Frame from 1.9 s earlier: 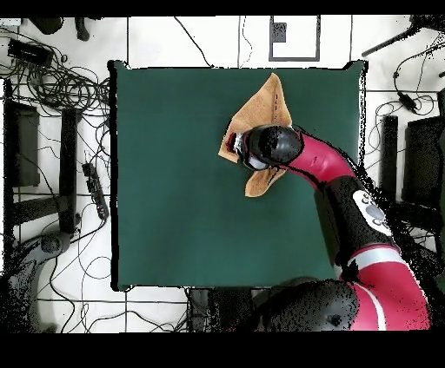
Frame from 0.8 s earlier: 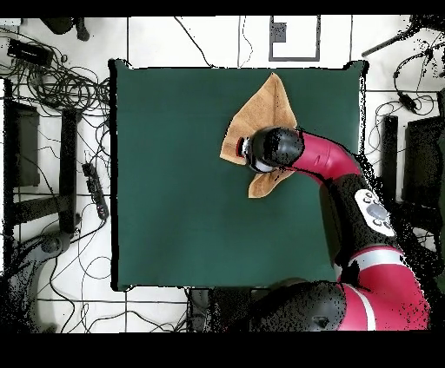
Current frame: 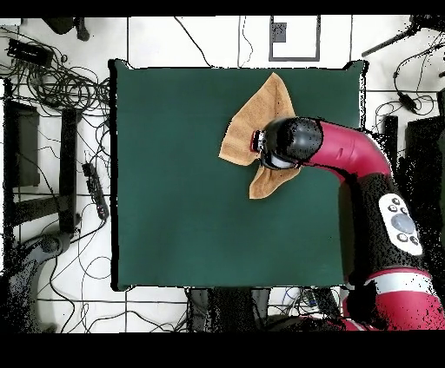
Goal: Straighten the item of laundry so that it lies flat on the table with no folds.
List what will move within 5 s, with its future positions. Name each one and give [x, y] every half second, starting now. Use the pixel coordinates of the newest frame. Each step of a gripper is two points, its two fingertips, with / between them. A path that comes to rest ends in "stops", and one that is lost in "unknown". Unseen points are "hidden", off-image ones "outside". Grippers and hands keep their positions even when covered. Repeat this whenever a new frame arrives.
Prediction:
gripper: [261, 143]/[275, 146] [267, 145]/[281, 147] [266, 144]/[279, 147] [263, 147]/[277, 150] [266, 151]/[279, 153] [269, 151]/[282, 151] [268, 152]/[282, 152] [264, 160]/[276, 165] [248, 170]/[259, 176] [247, 170]/[259, 175] [259, 161]/[272, 165]

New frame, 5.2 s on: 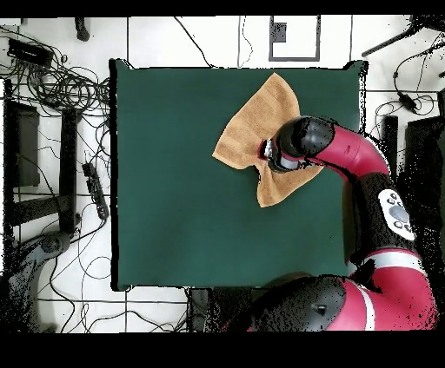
gripper: [263, 157]/[276, 161] [261, 158]/[272, 163] [262, 157]/[272, 163] [261, 158]/[271, 164] [253, 161]/[262, 168] [231, 160]/[240, 168] [223, 161]/[232, 168] [232, 158]/[242, 164] [234, 156]/[244, 162] stops

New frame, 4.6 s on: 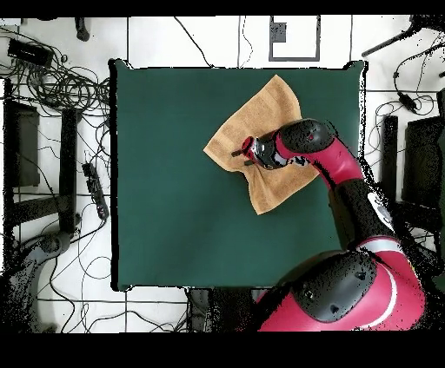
gripper: [236, 155]/[244, 162] [237, 154]/[245, 161] [236, 153]/[243, 161] [228, 157]/[235, 165] [216, 163]/[223, 171] [205, 168]/[213, 176] [196, 178]/[205, 185] [204, 181]/[216, 188] [236, 182]/[250, 186] [271, 169]/[286, 171] [296, 148]/[310, 148]

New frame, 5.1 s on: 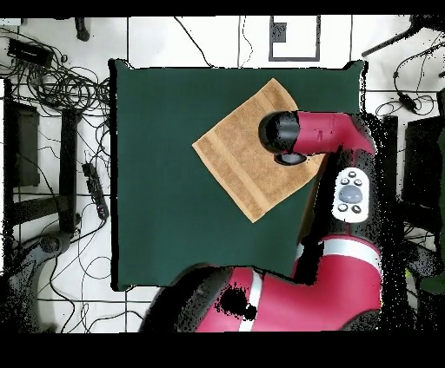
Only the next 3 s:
tan towel: [260, 150] [260, 150] [262, 149] [267, 146] [270, 143] stops
gripper: [296, 148]/[310, 148] [301, 142]/[315, 139] [303, 139]/[316, 138] [308, 134]/[321, 134] [312, 129]/[325, 128] [305, 137]/[317, 142] [285, 166]/[295, 173]

